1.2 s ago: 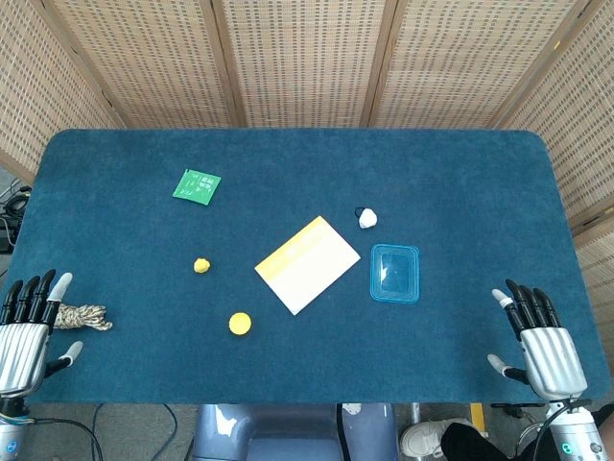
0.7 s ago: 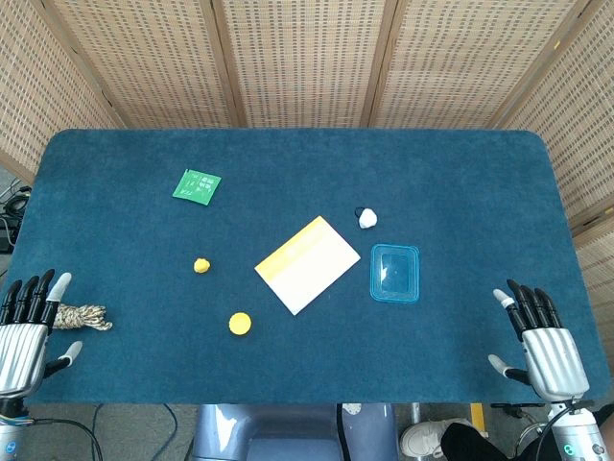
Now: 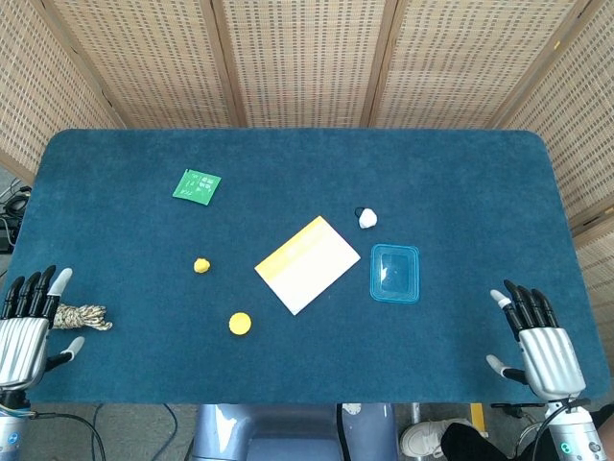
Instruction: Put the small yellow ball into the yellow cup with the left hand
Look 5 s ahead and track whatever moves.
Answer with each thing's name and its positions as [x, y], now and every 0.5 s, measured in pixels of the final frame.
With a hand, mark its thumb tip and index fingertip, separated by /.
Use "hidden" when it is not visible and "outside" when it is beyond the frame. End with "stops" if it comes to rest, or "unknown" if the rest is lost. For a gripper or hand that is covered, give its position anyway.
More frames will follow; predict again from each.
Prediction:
small yellow ball: [201, 265] [201, 265] [201, 265] [201, 265] [201, 265] [201, 265] [201, 266] [202, 268] [204, 269] [212, 283] [228, 312]
left robot hand: [82, 339]/[69, 271] [106, 308]/[108, 250] [138, 287]/[146, 250] [174, 280]/[181, 252] [179, 279]/[188, 253] [188, 279]/[196, 254] [195, 277]/[201, 256] [198, 277]/[203, 259] [200, 278]/[205, 259] [207, 292]/[215, 273] [222, 319]/[232, 302]
right robot hand: [488, 357]/[493, 292] [487, 358]/[492, 293] [490, 355]/[497, 289] [494, 352]/[503, 286] [494, 352]/[502, 286] [495, 352]/[503, 285] [495, 351]/[503, 284] [494, 351]/[501, 285] [494, 351]/[502, 285] [495, 350]/[503, 284] [497, 349]/[507, 283]

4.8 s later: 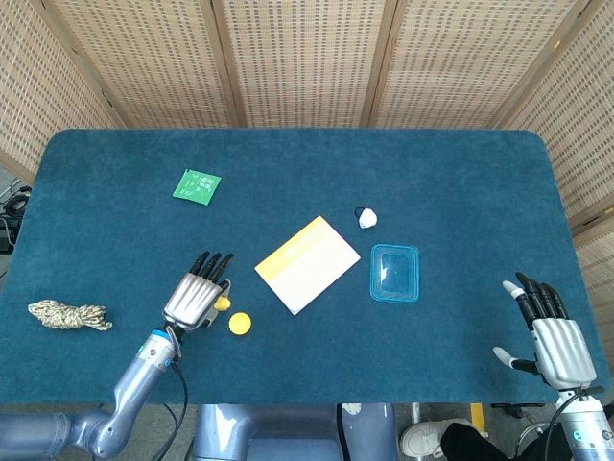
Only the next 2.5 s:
small yellow ball: [222, 303] [237, 324] stops
left robot hand: [216, 311]/[225, 294] [230, 331]/[242, 314] [229, 331]/[243, 310] [229, 331]/[251, 295] [191, 314]/[205, 259] [91, 346]/[85, 277]

